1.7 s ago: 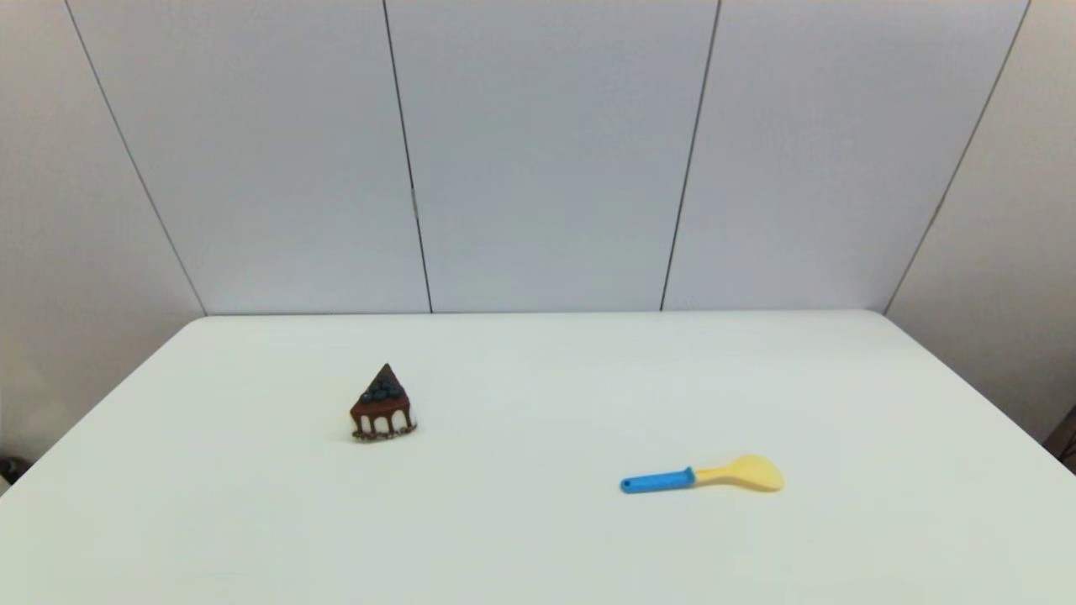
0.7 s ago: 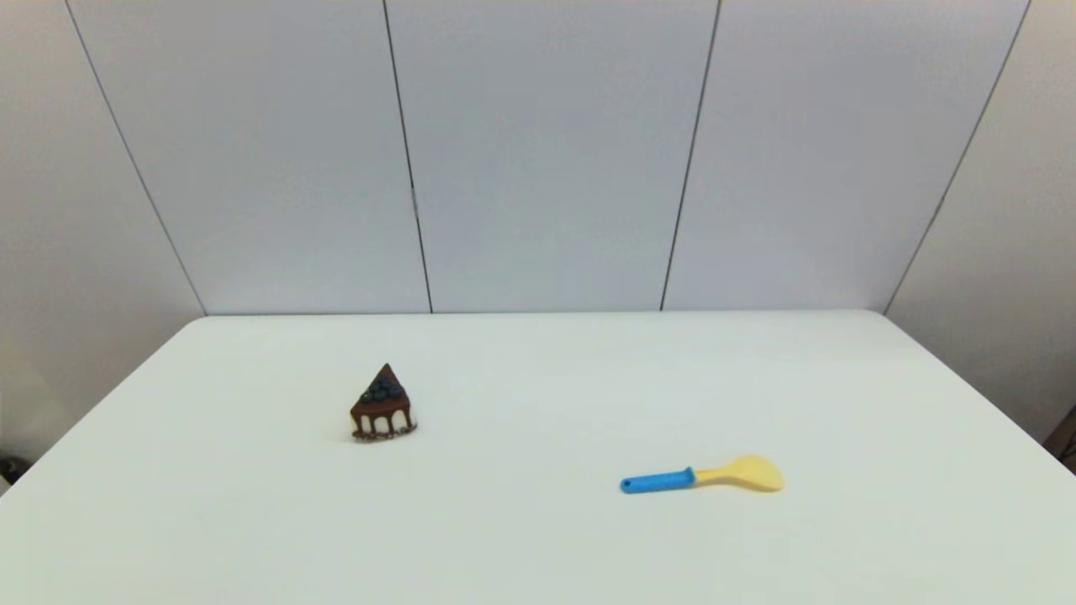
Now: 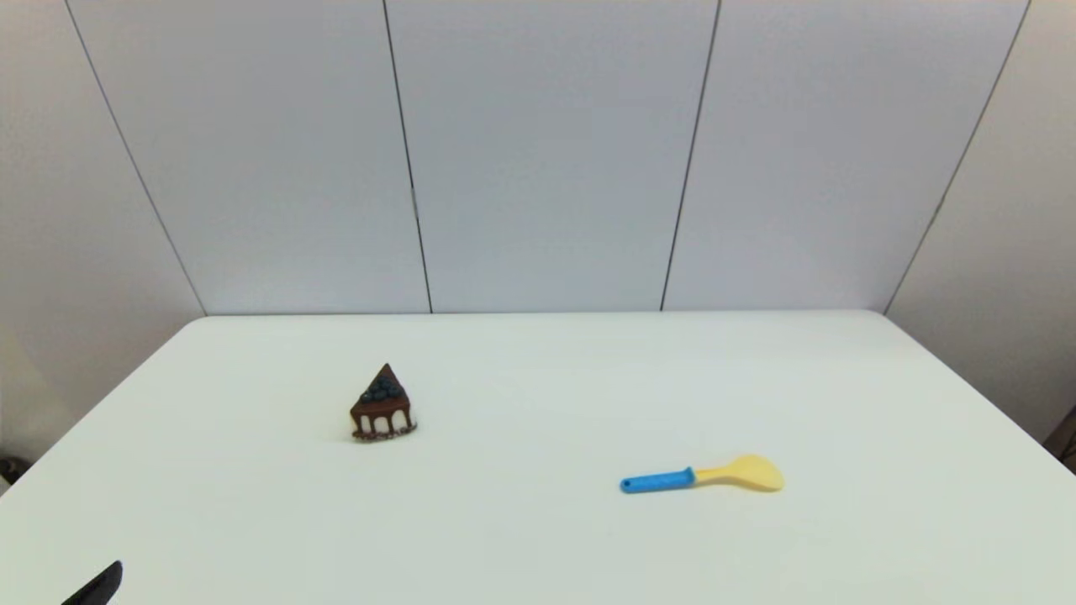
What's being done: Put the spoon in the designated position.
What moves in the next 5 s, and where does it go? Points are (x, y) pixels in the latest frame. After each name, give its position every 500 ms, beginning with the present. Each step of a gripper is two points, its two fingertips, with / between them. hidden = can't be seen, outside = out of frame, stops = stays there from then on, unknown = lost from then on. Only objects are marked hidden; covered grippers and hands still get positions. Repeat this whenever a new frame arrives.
robot's left gripper: (1, 511)/(123, 572) (201, 335)/(269, 429) (459, 284)/(512, 379) (635, 330)/(695, 424) (681, 396)/(735, 493) (686, 418)/(739, 505) (688, 434)/(740, 517) (663, 441)/(713, 522) (663, 438)/(713, 517) (667, 436)/(717, 515) (674, 442)/(724, 522)

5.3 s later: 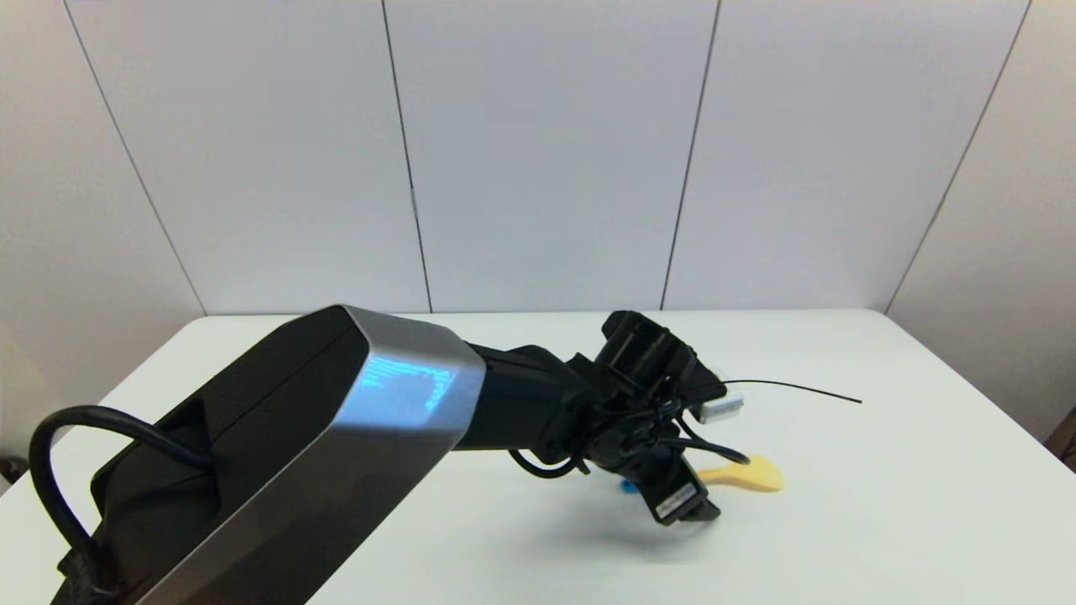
yellow spoon with blue handle: (703, 476) (700, 471) (710, 450) (638, 413) (467, 397) (351, 462) (366, 481) (381, 472) (395, 460) (387, 458) (383, 462)
robot's left gripper: (680, 452)/(718, 513) (696, 475)/(701, 482) (706, 455)/(712, 463) (655, 404)/(661, 412) (462, 408)/(468, 417) (336, 471)/(338, 482) (355, 486)/(355, 498) (367, 501)/(366, 511) (386, 464)/(386, 473) stops

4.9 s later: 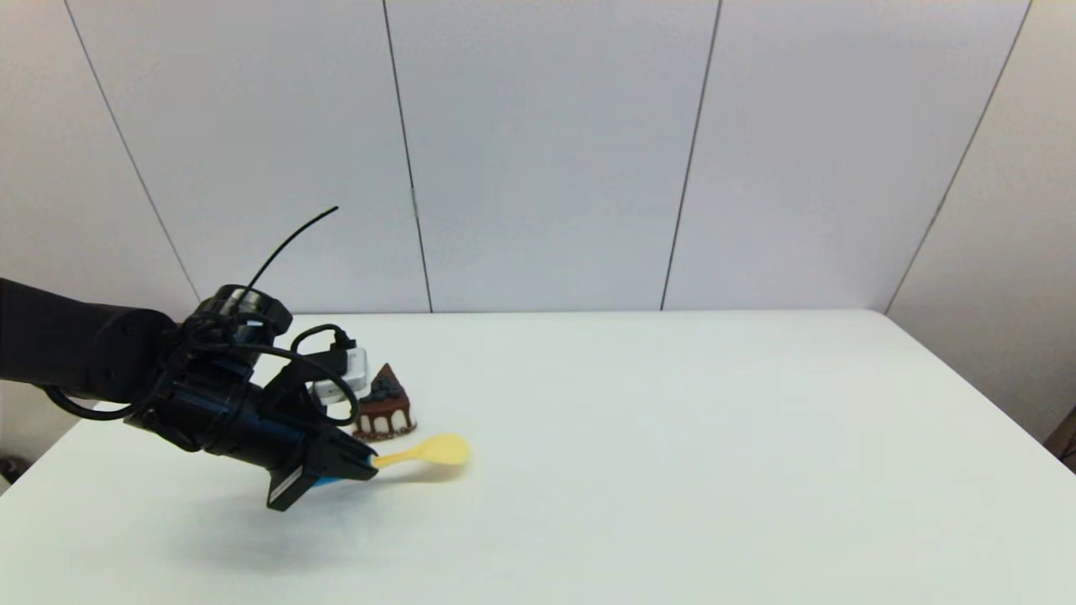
robot's left gripper: (378, 465)/(379, 473) (379, 466)/(379, 474) (378, 457)/(379, 485) (375, 433)/(377, 491) (350, 407)/(362, 483) (173, 413)/(232, 504) outside outside outside outside outside

